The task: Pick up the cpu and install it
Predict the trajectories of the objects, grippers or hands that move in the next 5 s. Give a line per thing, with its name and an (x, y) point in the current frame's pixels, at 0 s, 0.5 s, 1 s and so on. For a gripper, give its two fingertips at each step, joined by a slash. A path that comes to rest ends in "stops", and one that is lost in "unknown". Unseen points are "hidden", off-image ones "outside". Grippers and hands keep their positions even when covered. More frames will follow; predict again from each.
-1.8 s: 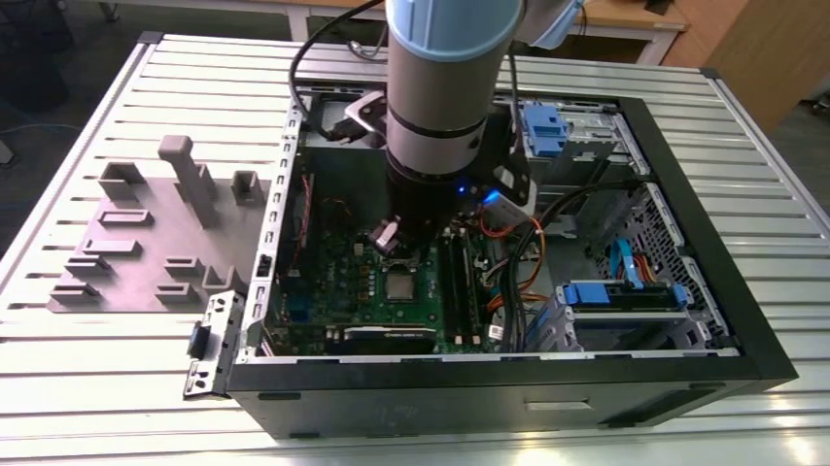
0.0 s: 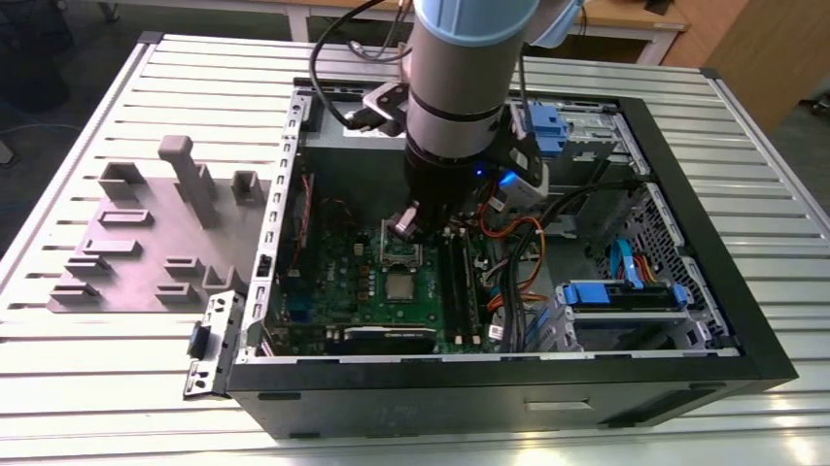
gripper: (435, 245)/(434, 245) (434, 245)/(434, 245) (440, 242)/(440, 242) (442, 237)/(442, 238) (442, 237)/(441, 237) (443, 234)/(443, 234) (444, 229)/(444, 230) stops

